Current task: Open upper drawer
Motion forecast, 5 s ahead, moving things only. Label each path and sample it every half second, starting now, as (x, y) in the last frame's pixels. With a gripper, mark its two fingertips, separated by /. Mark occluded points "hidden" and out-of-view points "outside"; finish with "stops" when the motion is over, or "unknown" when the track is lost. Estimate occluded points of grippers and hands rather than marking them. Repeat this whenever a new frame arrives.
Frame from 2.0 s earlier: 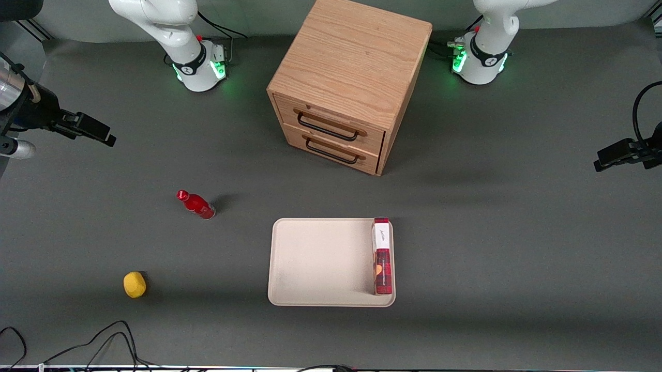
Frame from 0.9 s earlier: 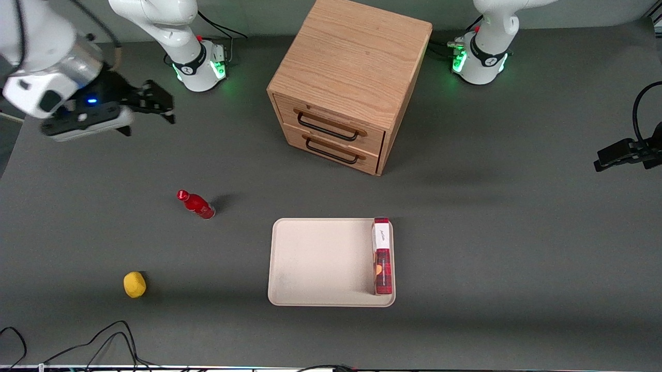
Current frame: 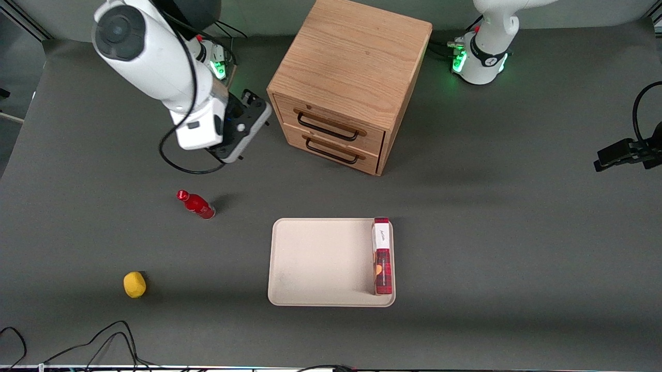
upper wooden drawer with black handle: (348, 80) (348, 80) (348, 80) (348, 80) (348, 80) (348, 80) (348, 80) (348, 80) (347, 81) (344, 87) (341, 94)
gripper: (241, 156)/(265, 125) (280, 165)/(295, 132) (300, 169)/(314, 136) (315, 167)/(327, 135) (318, 161)/(328, 130) (319, 158)/(329, 127) (317, 159)/(328, 128) (317, 161)/(328, 131) (318, 163)/(328, 133) (313, 173)/(324, 143) (310, 180)/(322, 150)

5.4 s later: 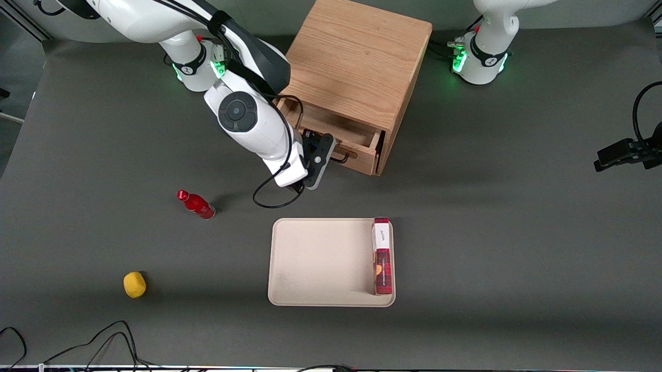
upper wooden drawer with black handle: (338, 100) (336, 105) (334, 111) (332, 116) (330, 120) (328, 125) (326, 129) (325, 133) (322, 138) (320, 143) (318, 148)
gripper: (308, 184)/(321, 154) (307, 189)/(320, 159) (306, 196)/(319, 166) (303, 202)/(317, 172) (300, 207)/(313, 176) (295, 212)/(309, 182) (293, 217)/(307, 186) (293, 221)/(307, 191) (290, 225)/(305, 194) (285, 229)/(298, 198) (284, 235)/(297, 204)

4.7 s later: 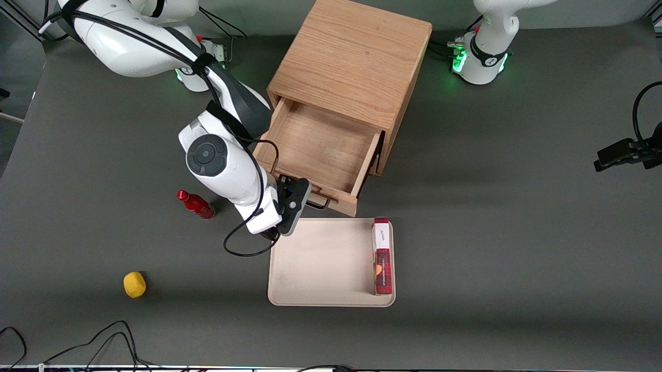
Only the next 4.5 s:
upper wooden drawer with black handle: (320, 145) (317, 149) (315, 155) stops
gripper: (284, 232)/(297, 201) (283, 238)/(296, 206) (278, 245)/(292, 213) (276, 246)/(290, 214) (271, 242)/(285, 210) (257, 231)/(274, 196) (195, 207)/(223, 175) (102, 183)/(140, 162) (84, 167)/(123, 166) (79, 164)/(118, 165)

